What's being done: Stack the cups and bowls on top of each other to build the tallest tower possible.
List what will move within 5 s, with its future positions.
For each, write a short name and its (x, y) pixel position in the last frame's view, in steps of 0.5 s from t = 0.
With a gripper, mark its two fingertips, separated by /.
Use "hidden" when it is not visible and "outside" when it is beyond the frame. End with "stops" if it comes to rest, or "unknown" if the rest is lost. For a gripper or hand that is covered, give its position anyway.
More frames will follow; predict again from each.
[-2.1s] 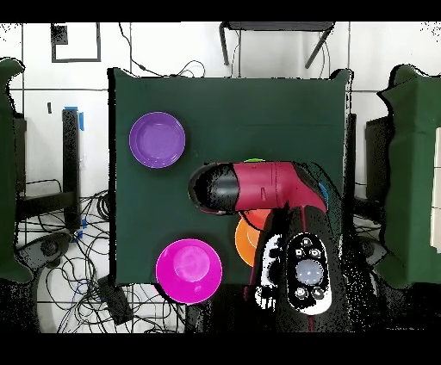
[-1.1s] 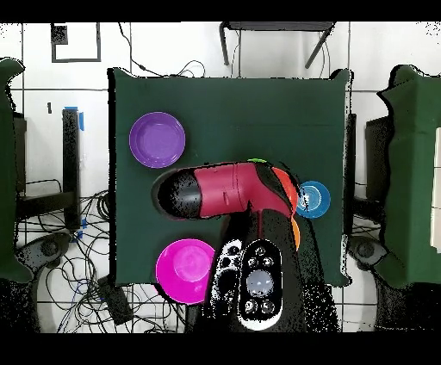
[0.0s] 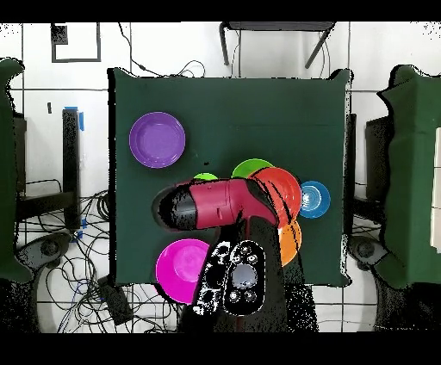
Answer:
gripper: (216, 185)/(229, 190) (202, 199)/(215, 204) (197, 214)/(209, 220) (189, 220)/(200, 227) (183, 229)/(193, 236) (179, 233)/(189, 241) (179, 233)/(188, 241) (179, 235)/(188, 244) (178, 242)/(184, 247) (179, 249)/(179, 249) (170, 250)/(170, 250)

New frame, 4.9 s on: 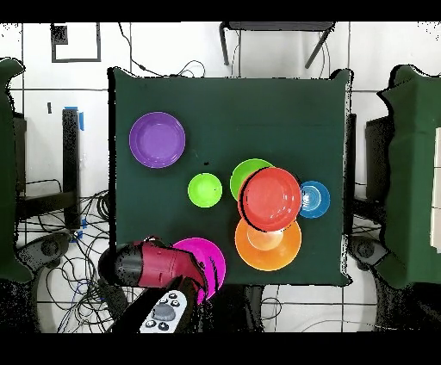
pink bowl: (192, 271) (185, 267) (182, 256) (190, 249) (204, 244) (226, 238) (247, 227) (260, 207) (265, 202) stops
gripper: (171, 250)/(171, 250) (166, 240)/(166, 240) (165, 227)/(165, 227) (172, 218)/(172, 218) (191, 207)/(191, 207) (225, 203)/(225, 203) (243, 188)/(243, 188) (252, 172)/(252, 172) stops

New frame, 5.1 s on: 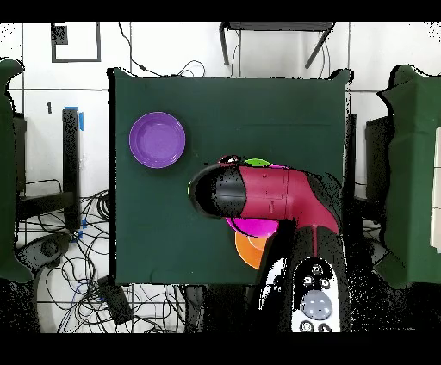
pink bowl: (263, 200) (266, 200) (266, 200) (266, 205) (264, 216) (266, 216) (270, 214) (270, 212) (269, 210) (268, 209) (266, 212)
gripper: (250, 171)/(250, 171) (253, 171)/(253, 171) (253, 170)/(253, 170) (251, 175)/(251, 175) (244, 189)/(244, 189) (246, 189)/(246, 189) (254, 189)/(254, 189) (256, 187)/(256, 187) (254, 186)/(254, 186) (250, 184)/(250, 184) (250, 182)/(250, 183)

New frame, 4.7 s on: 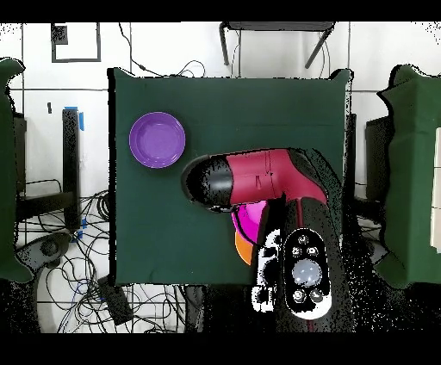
pink bowl: (267, 210) (266, 213) (265, 214) (266, 213) (266, 212) (265, 211) (265, 211) (264, 209) (262, 206) (263, 200) (265, 198)
gripper: (250, 184)/(250, 184) (245, 178)/(255, 184) (243, 175)/(257, 183) (243, 175)/(256, 183) (243, 173)/(257, 181) (243, 172)/(256, 180) (243, 171)/(256, 179) (241, 169)/(254, 177) (237, 165)/(250, 172) (232, 161)/(246, 168) (232, 161)/(246, 168)

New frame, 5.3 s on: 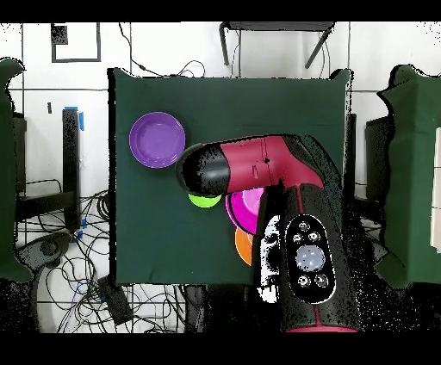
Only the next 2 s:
pink bowl: (264, 200) (267, 212) hidden hidden hidden

